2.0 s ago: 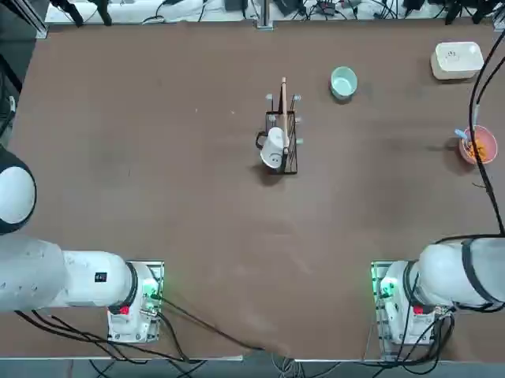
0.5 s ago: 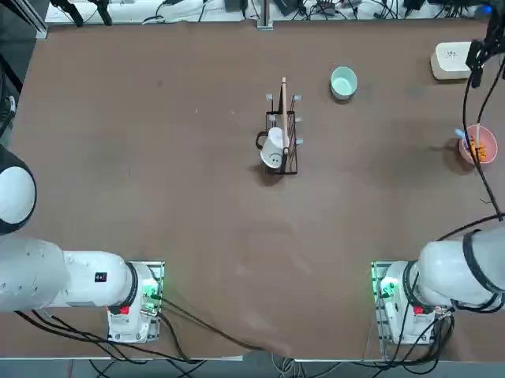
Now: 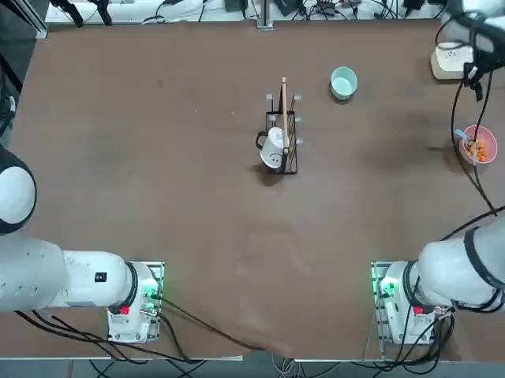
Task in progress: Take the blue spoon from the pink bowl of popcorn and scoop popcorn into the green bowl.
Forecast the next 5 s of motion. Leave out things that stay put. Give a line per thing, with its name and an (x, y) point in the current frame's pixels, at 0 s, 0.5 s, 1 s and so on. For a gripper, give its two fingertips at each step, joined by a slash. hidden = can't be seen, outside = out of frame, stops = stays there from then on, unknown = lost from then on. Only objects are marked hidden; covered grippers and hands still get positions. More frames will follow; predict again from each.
right gripper: (479, 101)/(503, 92) (469, 112)/(497, 102) (456, 118)/(481, 108) (454, 127)/(476, 116) (451, 133)/(472, 123) (453, 135)/(472, 127) (454, 138)/(469, 132) (460, 140)/(466, 137) (461, 141)/(466, 139) (461, 141)/(466, 139) (460, 135)/(465, 132)

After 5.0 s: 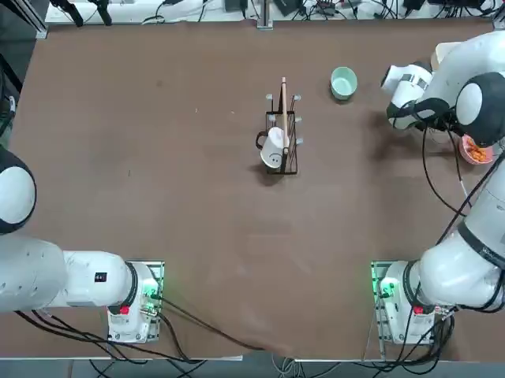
blue spoon: hidden hidden hidden hidden hidden (372, 47) (361, 49) hidden hidden (352, 80) (384, 80)
orange popcorn piece: (474, 146) hidden hidden hidden hidden (380, 47) (368, 48) hidden hidden (347, 83) (347, 83)
right gripper: (460, 135)/(465, 132) (448, 115)/(453, 113) (425, 82)/(429, 80) (403, 63)/(406, 61) (384, 56)/(386, 53) (365, 48)/(366, 45) (352, 54)/(353, 51) (344, 63)/(346, 59) (343, 68)/(347, 65) (348, 70)/(352, 69) (380, 72)/(384, 70)

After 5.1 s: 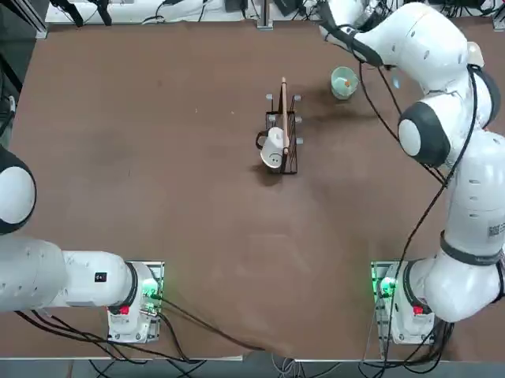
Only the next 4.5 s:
blue spoon: (395, 80) hidden hidden hidden (463, 139) stops
right gripper: (391, 72)/(395, 71) (427, 88)/(432, 86) (452, 109)/(457, 107) (454, 115)/(467, 112) (456, 121)/(477, 117) (447, 116)/(472, 114) (426, 99)/(453, 103) (424, 73)/(451, 76) (422, 47)/(449, 49) (420, 27)/(448, 28)

